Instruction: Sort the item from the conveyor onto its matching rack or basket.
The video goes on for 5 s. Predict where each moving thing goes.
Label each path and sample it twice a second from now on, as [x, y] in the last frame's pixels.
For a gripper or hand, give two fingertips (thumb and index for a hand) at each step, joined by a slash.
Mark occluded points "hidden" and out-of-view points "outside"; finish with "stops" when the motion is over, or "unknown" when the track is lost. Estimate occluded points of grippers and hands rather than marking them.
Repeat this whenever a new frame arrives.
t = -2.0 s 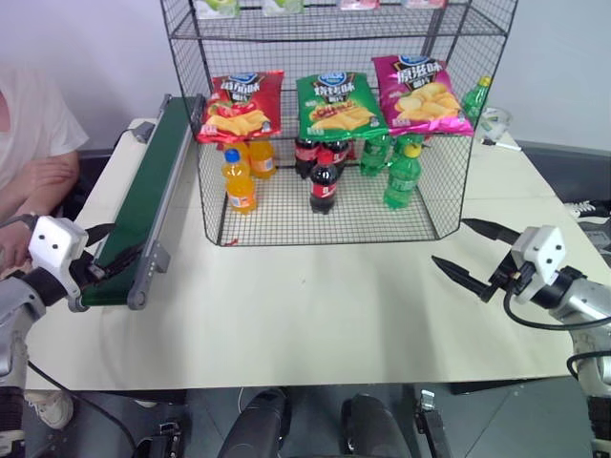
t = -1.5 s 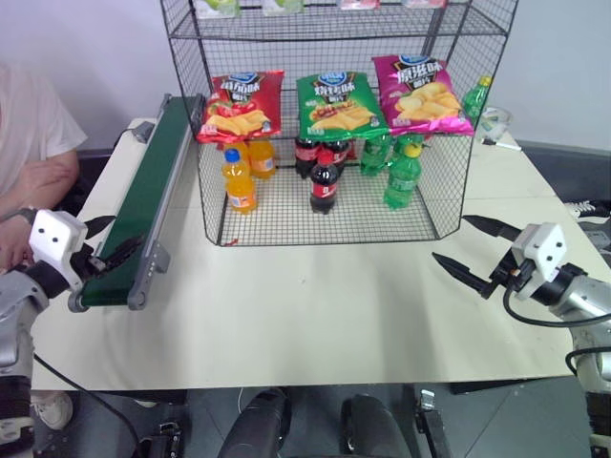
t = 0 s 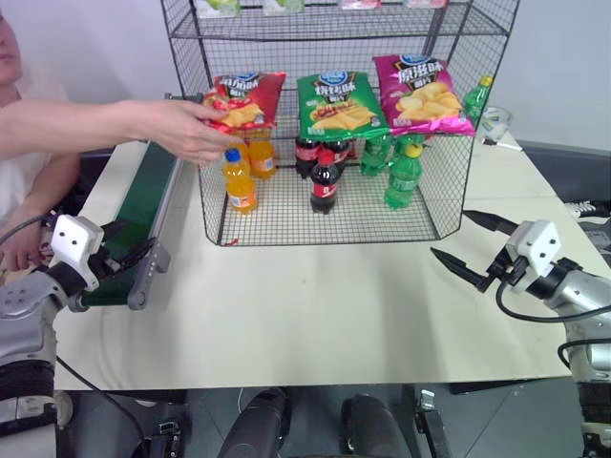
red chip bag: [243, 101] [73, 99] [172, 97] [175, 114] [167, 126] [160, 140] [156, 155] [149, 174] [139, 195] [130, 220] [118, 247]
left gripper: [127, 221]/[157, 238] [125, 214]/[153, 230] [131, 218]/[158, 233] [134, 232]/[159, 248] [134, 237]/[160, 254] [123, 249]/[150, 268] [105, 266]/[131, 293] [87, 273]/[107, 304] [83, 286]/[102, 310] stops
right gripper: [462, 211]/[430, 247] [459, 214]/[428, 250] [453, 210]/[423, 247] [448, 212]/[420, 249] [423, 225]/[402, 263] [391, 236]/[378, 277] [372, 233]/[360, 274] [366, 235]/[354, 277] [360, 243]/[352, 285] stops
hand on the left: [3, 260]/[12, 271] [2, 261]/[11, 273] [2, 261]/[10, 273] [4, 261]/[15, 272] [3, 268]/[16, 273] [3, 273]/[16, 275] [7, 262]/[12, 277] [12, 261]/[18, 278] [17, 262]/[24, 282] stops
hand on the right: [226, 114]/[243, 139] [40, 46]/[53, 65] [160, 96]/[168, 106] [118, 96]/[123, 91] outside outside outside outside outside outside outside

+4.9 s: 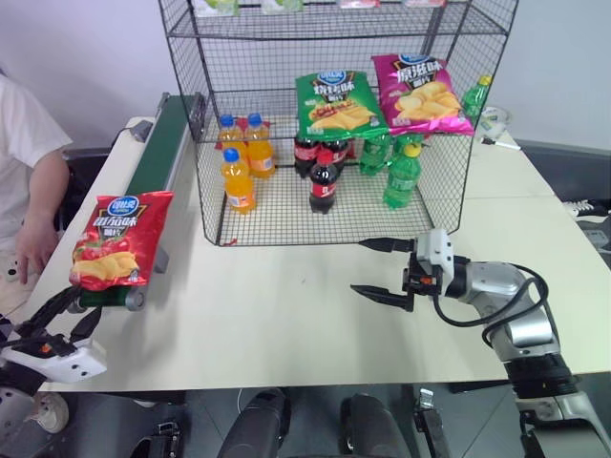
red chip bag: [120, 240] [111, 272] [108, 272] [123, 217] [138, 162] [207, 117] [220, 93] [230, 101] [231, 102] [235, 101] [236, 107]
left gripper: [82, 284]/[101, 306] [91, 278]/[105, 303] [110, 283]/[112, 291] [122, 220]/[125, 229] [135, 156]/[137, 166] [207, 109]/[211, 119] [222, 83]/[227, 96] [235, 100]/[238, 108] [229, 87]/[245, 117] [208, 87]/[235, 129] [200, 134]/[225, 164]
right gripper: [358, 242]/[349, 285] [358, 242]/[349, 285] [359, 242]/[350, 285] [385, 208]/[362, 245] [411, 173]/[374, 204] [402, 172]/[365, 203] [401, 176]/[363, 206] [399, 175]/[361, 206] [396, 177]/[358, 209] [393, 180]/[355, 212] [399, 178]/[363, 211]
hand on the left: [17, 264]/[23, 283] [20, 262]/[27, 281] [19, 263]/[26, 282] [18, 263]/[25, 282] [17, 263]/[24, 282] [15, 265]/[22, 285] [9, 268]/[16, 290] stops

